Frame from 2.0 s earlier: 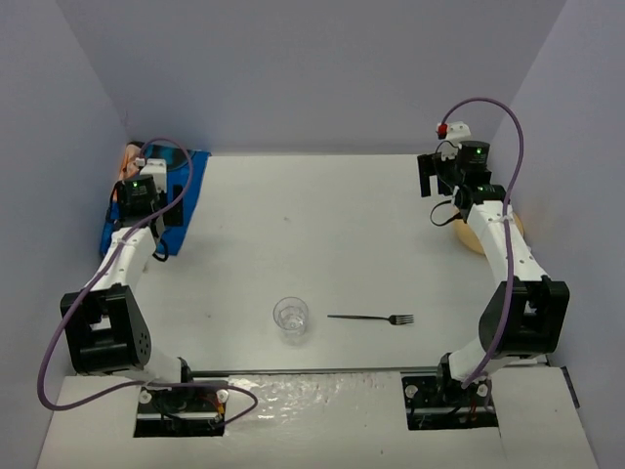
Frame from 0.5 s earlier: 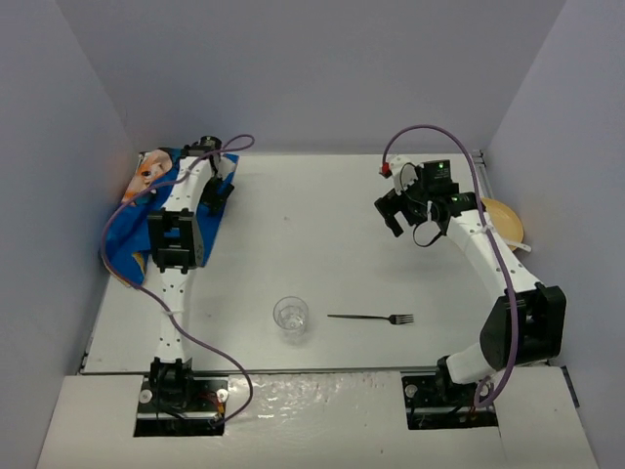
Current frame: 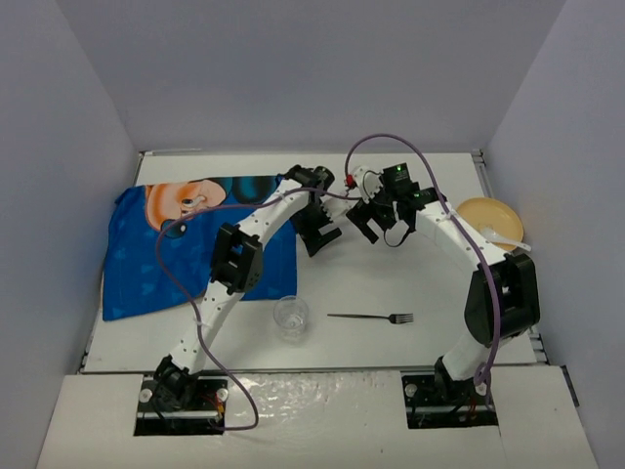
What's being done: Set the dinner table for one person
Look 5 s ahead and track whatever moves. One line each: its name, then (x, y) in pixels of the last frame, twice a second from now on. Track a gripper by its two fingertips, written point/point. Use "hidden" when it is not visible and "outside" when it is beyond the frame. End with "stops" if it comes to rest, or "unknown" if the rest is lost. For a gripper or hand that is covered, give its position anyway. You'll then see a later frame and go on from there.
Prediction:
blue cartoon placemat: (202, 244) (202, 244) (203, 244) (209, 247) (248, 245) (280, 246) stops
robot's left gripper: (299, 236)/(311, 258) (193, 159)/(222, 173) (149, 205)/(177, 217) (158, 217)/(182, 230) (212, 213)/(229, 233) (246, 207)/(262, 229) (170, 186)/(197, 201) (169, 191)/(194, 208) (171, 211)/(177, 215) (175, 214)/(175, 214) (178, 208)/(178, 208)
robot's right gripper: (363, 232)/(384, 209) (357, 205)/(380, 182) (302, 210)/(321, 191) (276, 216)/(277, 215) (316, 206)/(316, 206) (370, 198)/(375, 195) (341, 197)/(361, 179) (345, 196)/(365, 180) (344, 197)/(364, 181) (344, 197)/(363, 181) (339, 183)/(358, 167)

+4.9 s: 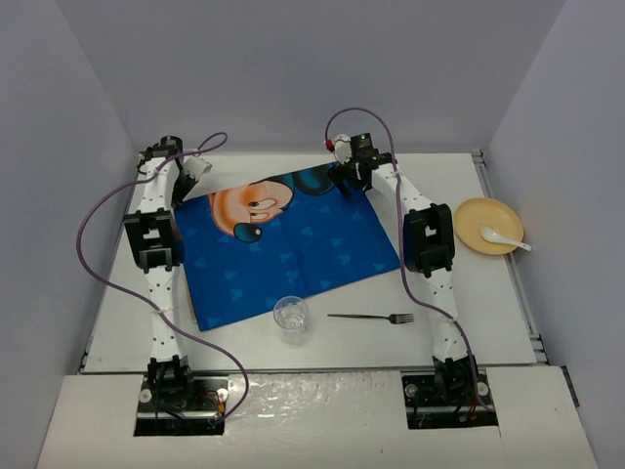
blue cartoon placemat: (281, 246) (281, 245) (289, 244) (299, 245) (300, 245) (300, 245) (300, 245) (299, 244) (297, 241) (294, 236) (294, 235)
robot's left gripper: (178, 209)/(178, 209) (179, 203)/(179, 203) (188, 199)/(188, 199) (200, 194)/(201, 194) (173, 157)/(199, 173) (201, 194)/(201, 194) (220, 240)/(220, 240) (225, 251)/(225, 251) (224, 242)/(224, 242) (210, 207)/(216, 211) (197, 249)/(205, 253)
robot's right gripper: (342, 188)/(361, 173) (341, 188)/(341, 188) (356, 195)/(356, 195) (372, 203)/(372, 203) (373, 203)/(389, 195) (380, 210)/(383, 207) (367, 215)/(371, 212) (355, 239)/(358, 236) (348, 233)/(352, 229) (346, 230)/(355, 222) (359, 240)/(368, 230)

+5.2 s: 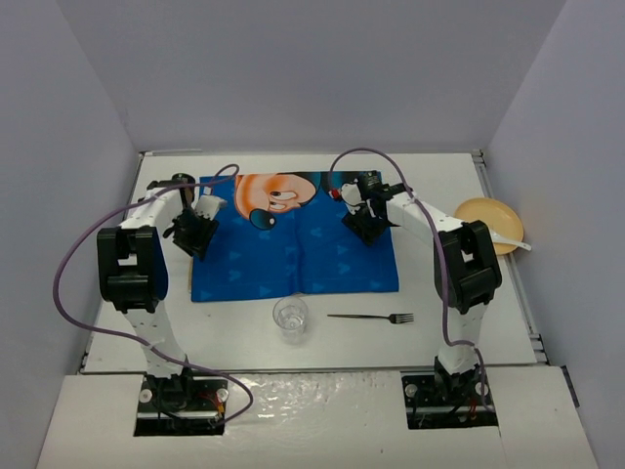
white soup spoon: (503, 238) (503, 238) (503, 238) (503, 238) (503, 238) hidden hidden hidden hidden (411, 237) (391, 258)
robot's left gripper: (195, 258)/(202, 261) (200, 251)/(208, 255) (226, 246)/(226, 246) (218, 251)/(218, 251) (209, 248)/(209, 248) (206, 228)/(208, 230) (205, 225)/(207, 227) (204, 225)/(207, 227) (204, 225)/(207, 227) (202, 230)/(205, 231) (203, 234)/(205, 235)
robot's right gripper: (364, 242)/(373, 232) (373, 239)/(383, 228) (404, 232)/(416, 223) (472, 226)/(489, 220) (485, 237)/(502, 232) (484, 241)/(500, 237) (484, 237)/(499, 233) (490, 232)/(490, 232) (449, 205)/(449, 205) (386, 255)/(386, 255) (375, 261)/(375, 261)

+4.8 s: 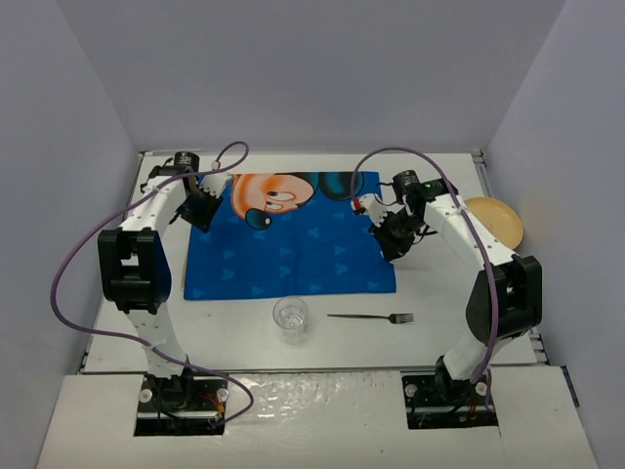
white soup spoon: (399, 261) (381, 254) (384, 291) (385, 309) stops
yellow plate: (488, 226) (488, 226) (488, 226) (488, 226) (488, 226) (488, 226) (488, 224) (494, 219) (443, 222) (435, 224) (435, 224)
robot's left gripper: (202, 231)/(205, 233) (203, 235)/(205, 237) (203, 239)/(205, 241) (202, 242)/(204, 244) (201, 242)/(204, 243) (200, 242)/(203, 244) stops
robot's right gripper: (383, 260)/(383, 260) (362, 251)/(362, 251) (361, 311)/(361, 311) (369, 332)/(370, 315) (388, 247)/(400, 228) (433, 248)/(449, 237) (447, 239)/(465, 230) (463, 237)/(463, 237) (426, 238)/(426, 238) (411, 243)/(425, 232) (440, 208)/(461, 202)

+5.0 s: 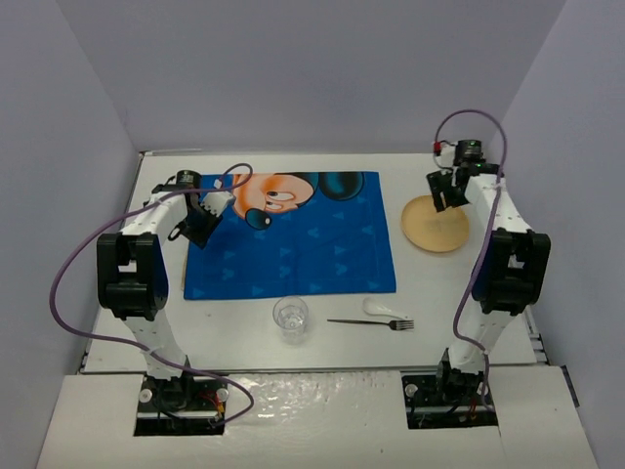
yellow plate: (435, 224) (435, 224) (436, 223) (433, 216) (429, 177) (372, 189) (307, 219) (287, 235) (284, 237) (284, 236) (288, 232)
robot's left gripper: (199, 247)/(202, 248) (198, 250)/(201, 252) (191, 247)/(196, 250) (187, 237)/(199, 243) (187, 237)/(200, 243) (187, 237)/(200, 243) (186, 233)/(199, 239) (185, 232)/(198, 238) (185, 232)/(198, 238) stops
robot's right gripper: (441, 207)/(461, 202) (460, 220)/(481, 220) (467, 221)/(467, 221) (464, 215)/(464, 215) (466, 159)/(466, 159) (412, 161)/(412, 161) (331, 188)/(331, 188) (301, 203)/(301, 203) (300, 205)/(300, 205) (301, 206)/(301, 206) (303, 210)/(317, 200)

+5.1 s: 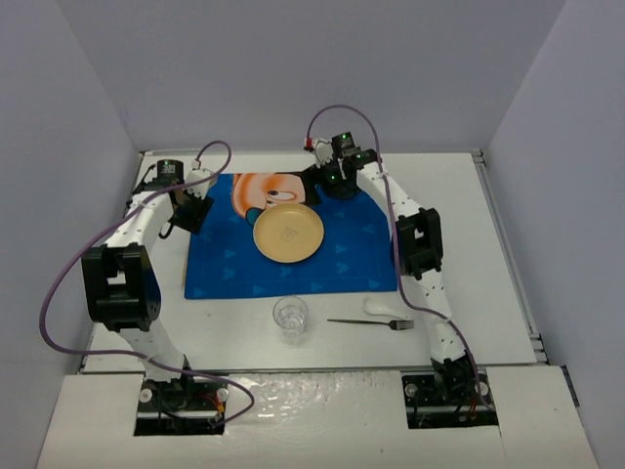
clear drinking glass: (291, 317) (291, 317) (291, 317) (291, 317) (291, 317) (288, 315) (295, 302) (346, 181) (339, 196) (355, 179) (355, 184)
robot's right gripper: (305, 201)/(323, 188) (315, 226)/(328, 208) (307, 297)/(314, 276) (303, 314)/(307, 290) (292, 319)/(295, 296) (290, 310)/(290, 309) (293, 307)/(293, 305) (348, 168)/(349, 167) (343, 190)/(344, 189) (358, 174)/(359, 173) (359, 180)/(360, 179)

